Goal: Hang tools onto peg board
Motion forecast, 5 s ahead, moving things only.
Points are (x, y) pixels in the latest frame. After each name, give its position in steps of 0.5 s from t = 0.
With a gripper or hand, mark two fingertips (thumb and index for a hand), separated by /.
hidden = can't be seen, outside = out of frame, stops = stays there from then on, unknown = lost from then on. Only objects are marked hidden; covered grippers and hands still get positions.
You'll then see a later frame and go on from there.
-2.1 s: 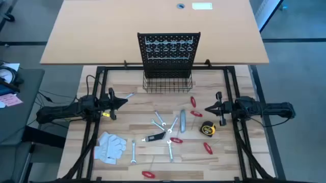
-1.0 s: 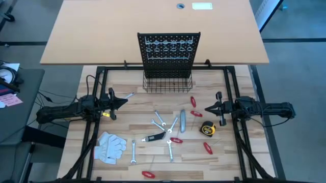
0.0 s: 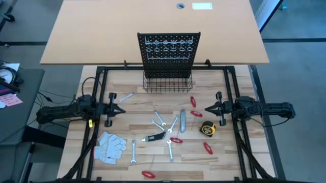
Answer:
robot's left gripper: (127, 112)/(127, 112) (119, 110)/(119, 110) (131, 97)/(131, 97) (146, 90)/(147, 93) (145, 59)/(148, 65) (147, 47)/(148, 52) (147, 47)/(147, 49) (149, 49)/(150, 50) (151, 49)/(151, 50) stops

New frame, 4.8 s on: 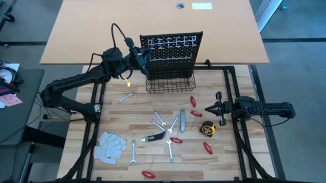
silver wire rack with rings: (172, 43) (172, 44) (176, 49) (179, 53) (180, 54) (180, 54) (180, 54) (181, 54) (182, 53) stops
robot's left gripper: (152, 47)/(153, 49) (150, 50)/(152, 55) (151, 49)/(152, 54) (151, 49)/(153, 54) (156, 72)/(156, 75) (164, 72)/(165, 74) (165, 63)/(166, 66) (164, 62)/(164, 64) (165, 62)/(165, 62) stops

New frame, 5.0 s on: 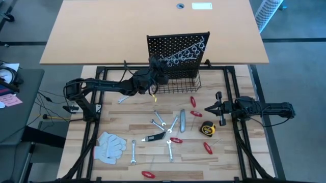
silver wire rack with rings: (184, 53) (184, 53) (184, 53) (183, 53) (180, 53) (180, 52) (179, 51) (178, 50) (177, 49) (176, 48) (175, 47)
robot's left gripper: (167, 62)/(167, 62) (168, 62)/(168, 62) (169, 64)/(169, 64) (163, 58)/(163, 58) (160, 51)/(160, 51) (159, 48)/(159, 48) (158, 45)/(158, 46) (156, 40)/(156, 40) (155, 41)/(155, 41) (154, 39)/(154, 40) (153, 37)/(153, 37)

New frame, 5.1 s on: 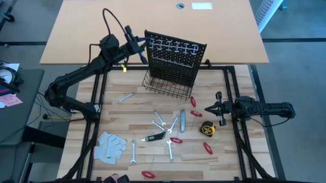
human hand: (124, 178)/(112, 177) (125, 178)/(109, 176) (125, 178)/(110, 174) (125, 177)/(109, 173) (127, 175)/(112, 170) (129, 172)/(115, 169) (128, 173)/(114, 172) (127, 176)/(114, 175) (125, 179)/(113, 179) outside outside
robot's left gripper: (153, 37)/(153, 37) (152, 35)/(152, 35) (151, 35)/(152, 35) (150, 32)/(150, 33) (151, 33)/(152, 33) (153, 33)/(153, 33) (154, 34)/(154, 34) (155, 37)/(155, 38) (152, 37)/(154, 42) (152, 43)/(153, 48) (153, 48)/(154, 52)

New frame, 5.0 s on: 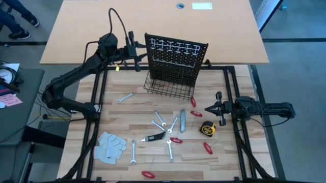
silver wire rack with rings: (175, 47) (175, 47) (175, 47) (175, 47) (175, 47) (175, 47) (175, 47) (175, 50) (175, 52) (174, 56) (174, 56)
robot's left gripper: (153, 48)/(154, 52) (153, 47)/(153, 52) (145, 45)/(146, 49) (148, 64)/(149, 68) (150, 70)/(151, 74) (149, 67)/(150, 72) (145, 54)/(146, 58) (145, 55)/(146, 59) (146, 56)/(147, 61) (147, 55)/(148, 59) (152, 56)/(153, 60)
robot's right gripper: (205, 110)/(205, 109) (205, 110)/(205, 109) (205, 110)/(205, 109) (206, 109)/(205, 108) (216, 95)/(216, 94) (198, 78)/(201, 71) (191, 62)/(194, 55) (191, 61)/(193, 55) (192, 62)/(195, 54) (194, 69)/(196, 62) (190, 76)/(192, 67)

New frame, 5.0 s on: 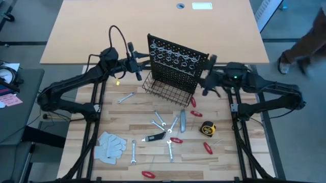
robot's left gripper: (152, 56)/(153, 60) (153, 55)/(153, 59) (153, 55)/(154, 60) (152, 57)/(154, 61) (151, 59)/(152, 64) (148, 50)/(149, 55) (151, 54)/(151, 57) (154, 54)/(154, 54) (152, 53)/(152, 53) (151, 54)/(151, 54) (149, 57)/(149, 57)
robot's right gripper: (190, 76)/(192, 67) (187, 68)/(189, 63) (189, 63)/(189, 62) (188, 64)/(188, 62) (186, 71)/(188, 65) (185, 71)/(187, 65) (186, 71)/(187, 64) (186, 71)/(187, 65) (186, 72)/(188, 66) (187, 86)/(188, 80) (191, 77)/(193, 72)

